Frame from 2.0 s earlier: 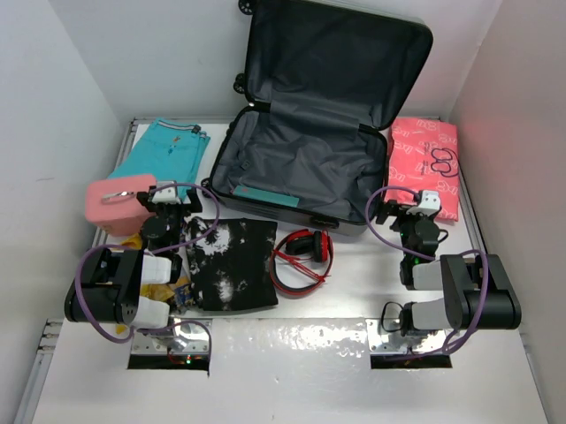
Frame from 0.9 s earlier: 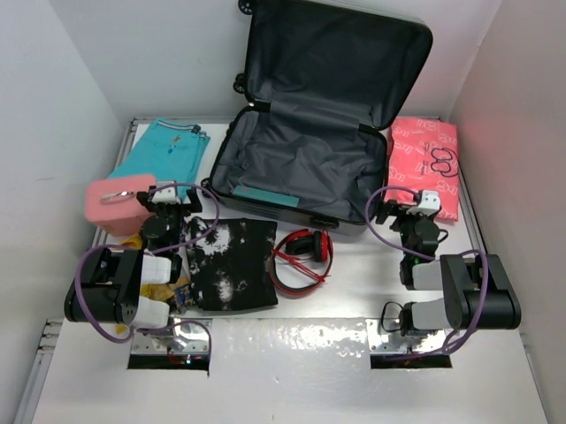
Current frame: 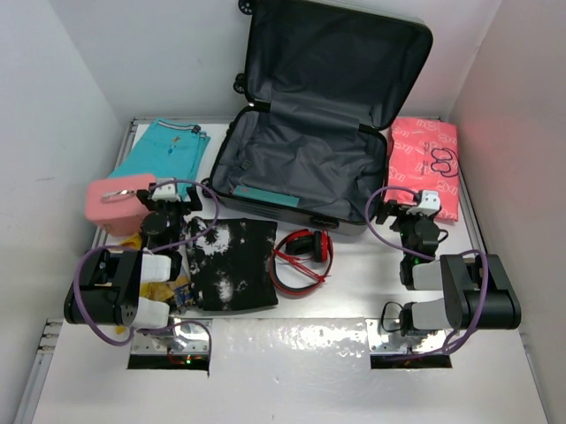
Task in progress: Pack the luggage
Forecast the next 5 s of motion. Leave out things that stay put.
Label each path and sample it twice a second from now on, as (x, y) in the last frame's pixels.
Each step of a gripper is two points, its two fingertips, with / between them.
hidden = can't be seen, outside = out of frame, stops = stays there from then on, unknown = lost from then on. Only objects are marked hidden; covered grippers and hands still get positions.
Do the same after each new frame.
pink cosmetic case: (122, 204) (123, 204) (127, 202) (129, 202) (130, 202) (131, 202) (131, 202) (133, 202) (132, 195) (137, 179) (215, 166)
robot's left gripper: (160, 185)/(194, 184) (149, 178)/(183, 172) (137, 136)/(177, 136) (120, 165)/(164, 170) (128, 185)/(158, 188) (105, 147)/(124, 165) (110, 167)/(118, 187) (108, 185)/(117, 202) (115, 185)/(117, 188) (100, 153)/(102, 156) (196, 106)/(200, 108)
robot's right gripper: (381, 202)/(411, 206) (390, 201)/(423, 204) (404, 145)/(442, 145) (348, 238)/(366, 236) (330, 255)/(349, 252) (310, 242)/(332, 231) (301, 250)/(321, 233) (293, 245)/(312, 228) (295, 246)/(314, 229) (292, 240)/(312, 224) (302, 180)/(330, 176)

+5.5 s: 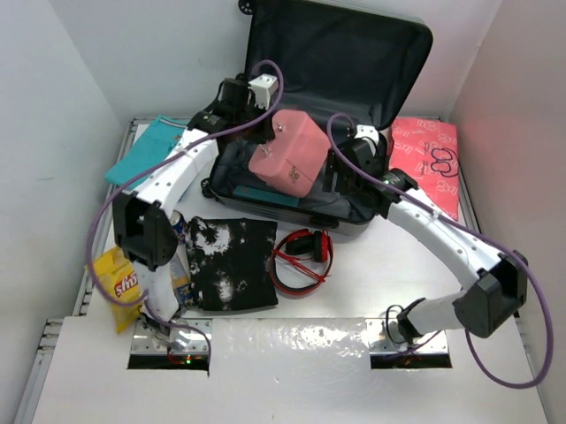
pink cosmetic case: (290, 153) (280, 155) (272, 156) (268, 156) (264, 155) stops
robot's left gripper: (271, 134)/(273, 135) (246, 147)/(248, 148) (233, 133)/(252, 140) (233, 105)/(235, 105) (240, 135)/(242, 136) (233, 125)/(236, 126) (217, 113)/(223, 115) (184, 128)/(192, 130) (182, 137)/(190, 138) stops
robot's right gripper: (330, 180)/(358, 183) (311, 176)/(331, 177) (301, 162)/(314, 163) (300, 164)/(306, 164) (288, 161)/(291, 162) (287, 163)/(289, 164) (310, 164)/(336, 163) (319, 244)/(350, 240) (308, 248)/(337, 243) (322, 251)/(332, 249) (321, 241)/(331, 239)

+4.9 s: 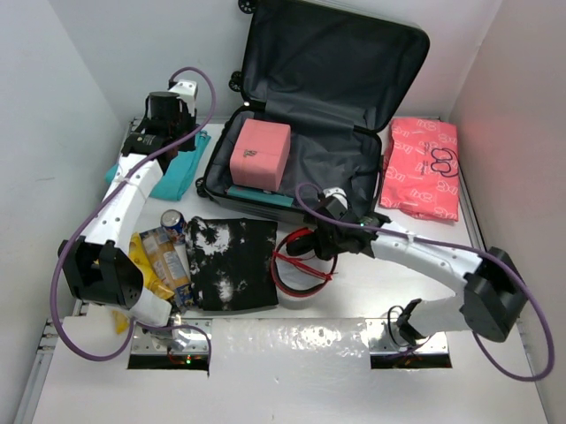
red and black headphones: (304, 261) (291, 182) (324, 154) (329, 164) stops
blue soda can: (175, 226) (175, 226) (175, 226) (175, 226) (175, 226) (175, 226) (175, 226) (177, 207) (195, 190) (208, 190) (215, 191)
robot's left gripper: (181, 136)/(189, 137) (174, 136)/(183, 137) (164, 137)/(172, 138) (152, 140)/(172, 143) (161, 202)/(187, 221) (166, 210)/(190, 225) (166, 216)/(186, 229) (166, 211)/(184, 221) (178, 170)/(194, 187) (204, 173)/(215, 192) (207, 172)/(218, 191)
robot's right gripper: (325, 247)/(335, 245) (318, 148)/(330, 146) (349, 146)/(358, 146) (342, 152)/(362, 153) (339, 144)/(366, 142) (318, 172)/(344, 162) (318, 173)/(345, 163) (306, 194)/(329, 177) (235, 215)/(244, 182) (215, 213)/(221, 180) (207, 205)/(213, 183)

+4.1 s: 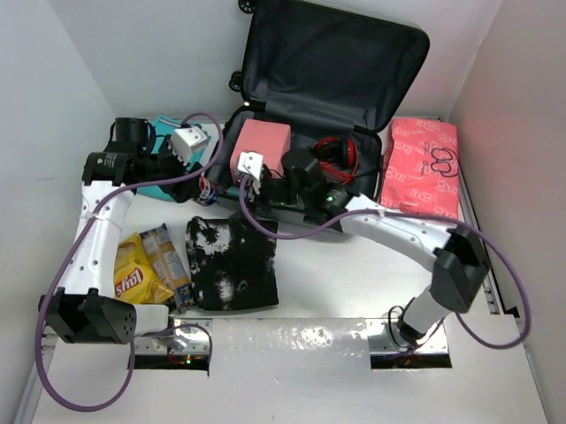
blue soda can: (203, 190) (209, 191) (216, 191) (251, 176) (312, 160) (323, 189) (322, 198) (320, 205) stops
robot's left gripper: (186, 173)/(200, 190) (204, 173)/(216, 192) (207, 172)/(218, 190) (192, 141)/(221, 159) (170, 137)/(205, 145) (165, 148)/(200, 157) (162, 151)/(198, 160) (161, 150)/(197, 160) (126, 167)/(163, 167) (73, 266)/(110, 251) (95, 300)/(123, 279)
robot's right gripper: (228, 215)/(236, 182) (212, 212)/(219, 179) (207, 204)/(213, 182) (229, 190)/(244, 175) (311, 150)/(333, 152) (319, 204)/(329, 187) (328, 210)/(335, 192) (327, 191)/(339, 166) (282, 190)/(303, 172) (217, 239)/(234, 220) (217, 247)/(233, 227)

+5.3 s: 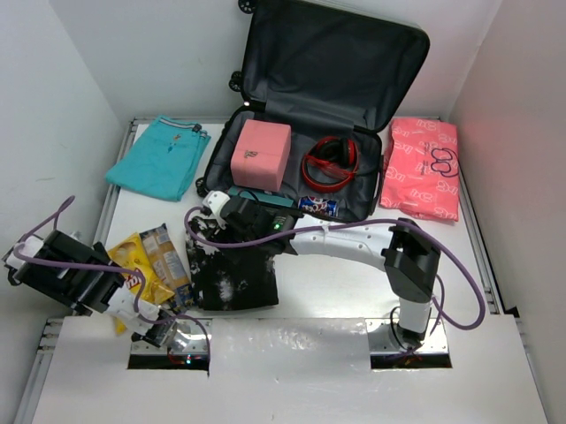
yellow Lay's chip bag: (130, 281) (126, 279) (150, 257) (220, 210) (291, 163) (325, 143) (325, 147) (324, 150) stops
robot's left gripper: (97, 296)/(124, 277) (118, 286)/(120, 284) (92, 261)/(94, 260) (100, 171)/(102, 171) (283, 106)/(284, 107) (311, 143)/(321, 148) (280, 96)/(310, 109) (106, 181)/(138, 176) (140, 239)/(171, 224) (148, 260)/(176, 243) (150, 260)/(176, 241)
robot's right gripper: (225, 250)/(240, 228) (231, 246)/(246, 225) (236, 241)/(250, 218) (254, 205)/(274, 186) (363, 177)/(393, 173) (369, 195)/(398, 191) (335, 190)/(362, 181) (262, 224)/(283, 206) (262, 231)/(283, 212) (270, 234)/(290, 212) (268, 226)/(285, 202)

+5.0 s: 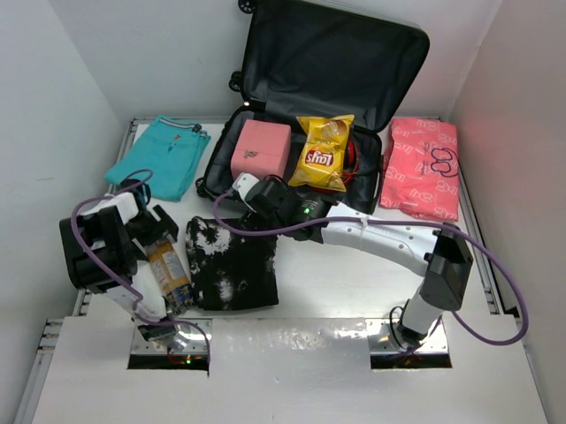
spaghetti packet: (169, 269) (171, 264) (162, 234) (178, 183) (290, 187) (314, 195) (309, 193) (308, 194) (313, 199) stops
robot's left gripper: (150, 260)/(177, 241) (157, 248)/(165, 243) (155, 207)/(163, 204) (181, 152)/(190, 157) (333, 171)/(335, 183) (357, 176)/(357, 188) (327, 173)/(329, 183) (323, 176)/(325, 186) (324, 164)/(328, 199) (306, 148)/(323, 178) (172, 137)/(205, 143)
robot's right gripper: (268, 226)/(285, 202) (269, 219)/(283, 195) (269, 210)/(287, 186) (282, 204)/(303, 182) (387, 175)/(421, 171) (425, 201)/(458, 196) (400, 202)/(435, 191) (391, 206)/(422, 197) (395, 211)/(428, 201) (362, 199)/(391, 191) (276, 254)/(299, 239)

